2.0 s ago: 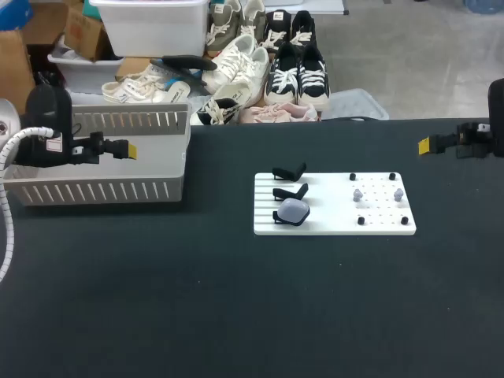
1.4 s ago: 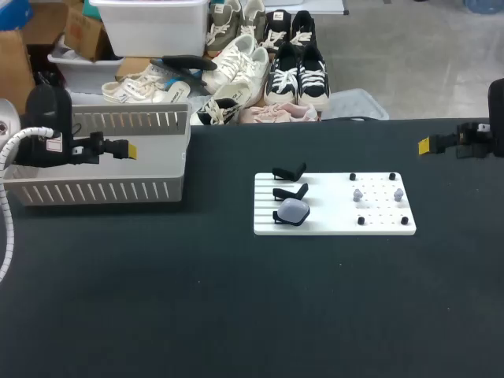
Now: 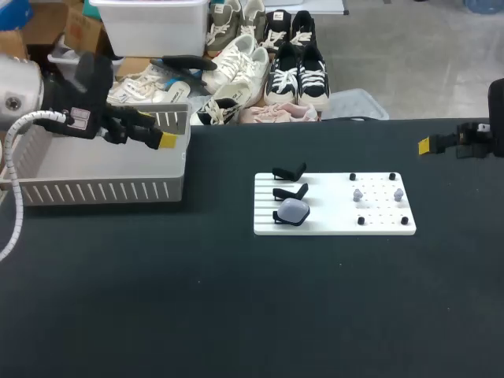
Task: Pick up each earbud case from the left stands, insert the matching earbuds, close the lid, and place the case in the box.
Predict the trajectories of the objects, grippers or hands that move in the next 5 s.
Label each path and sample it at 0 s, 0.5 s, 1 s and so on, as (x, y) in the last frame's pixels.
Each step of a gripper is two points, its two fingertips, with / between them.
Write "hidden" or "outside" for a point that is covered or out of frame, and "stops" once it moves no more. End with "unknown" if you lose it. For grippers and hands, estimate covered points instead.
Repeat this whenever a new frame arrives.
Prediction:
robot's left gripper: (153, 123)/(173, 141) (191, 128)/(198, 158) (224, 147)/(225, 179) (244, 165)/(243, 196) (249, 181)/(249, 213) (254, 184)/(254, 217) (260, 192)/(260, 213) (267, 196)/(267, 214) (272, 199)/(272, 216) (279, 200)/(280, 218) (284, 201)/(284, 218)

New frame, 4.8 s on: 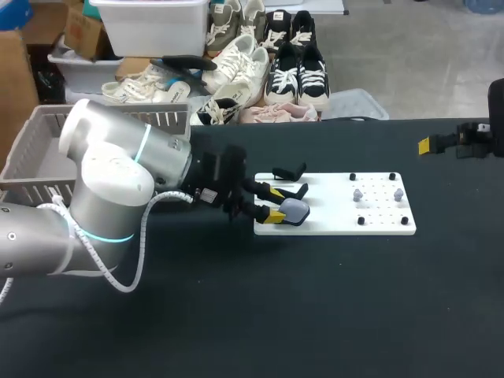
lavender earbud case: (293, 211) (293, 211) (293, 211) (293, 210) (292, 207) (290, 191) (299, 183) (300, 180) (297, 179) (294, 177) (305, 190)
robot's left gripper: (282, 201)/(282, 217) (286, 202)/(286, 219) (289, 203)/(289, 219) (290, 204)/(290, 219) (289, 207)/(289, 216) (288, 190)/(287, 199) (300, 181)/(299, 192) (303, 181)/(302, 193) (294, 175)/(293, 187) (294, 175)/(293, 187) (305, 189)/(305, 201)

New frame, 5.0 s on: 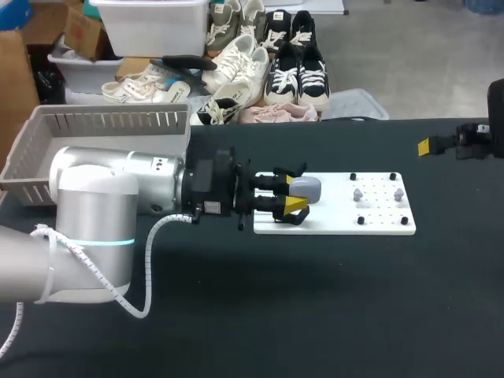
lavender earbud case: (305, 190) (311, 190) (310, 192) (313, 195) (314, 195) stops
robot's left gripper: (305, 189)/(305, 201) (312, 189)/(312, 200) (312, 191)/(311, 203) (314, 194)/(313, 206) stops
robot's right gripper: (422, 150)/(456, 153) (397, 160)/(430, 150) (379, 183)/(413, 171) (360, 203)/(394, 189) (346, 207)/(380, 193) (340, 212)/(375, 198) (331, 212)/(366, 199) (324, 208)/(358, 195) (324, 206)/(358, 194) (324, 205)/(358, 193) (325, 194)/(360, 183)

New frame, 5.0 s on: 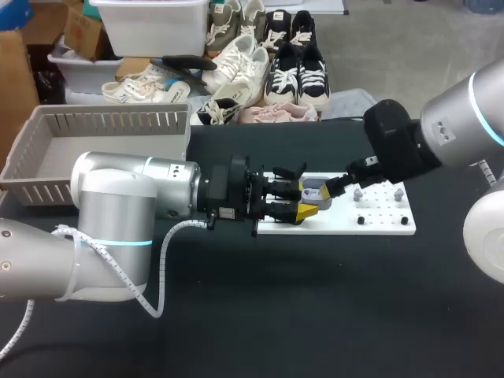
robot's right gripper: (325, 194)/(360, 183) (347, 170)/(382, 154) (387, 169)/(429, 151) (396, 189)/(441, 167) (387, 193)/(431, 170) (382, 197)/(419, 179) (390, 197)/(412, 187) (393, 198)/(411, 190) stops

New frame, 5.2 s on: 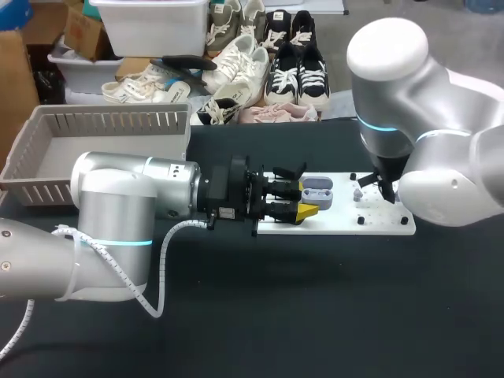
lavender earbud: (398, 194) hidden (400, 190) (405, 182) (412, 186) (411, 188) (407, 189) (402, 190) (383, 178) (364, 166) (353, 161)
robot's right gripper: (395, 198)/(408, 193) (398, 196)/(405, 194) (398, 194)/(405, 191) (403, 188)/(410, 185) (410, 191)/(418, 190) (411, 189)/(419, 188) (406, 191)/(414, 193) (400, 192)/(408, 195) (392, 173)/(400, 176) (370, 161)/(379, 164) (341, 162)/(351, 164)

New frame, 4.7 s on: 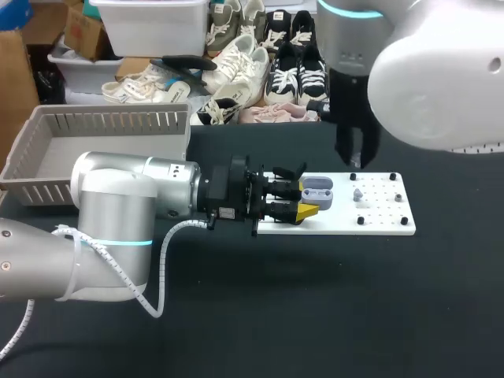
lavender earbud: (356, 161) (351, 161) (346, 161) (336, 171) (326, 182) (323, 185) (323, 186) (323, 187) (324, 190) stops
robot's right gripper: (352, 162)/(362, 164) (342, 162)/(352, 163) (342, 163)/(352, 165) (326, 186)/(336, 187) (323, 184)/(332, 185) (320, 184)/(329, 184) (321, 186)/(330, 187) (323, 188)/(331, 189) (323, 191)/(332, 192) (323, 194)/(332, 195) (310, 179)/(332, 182)

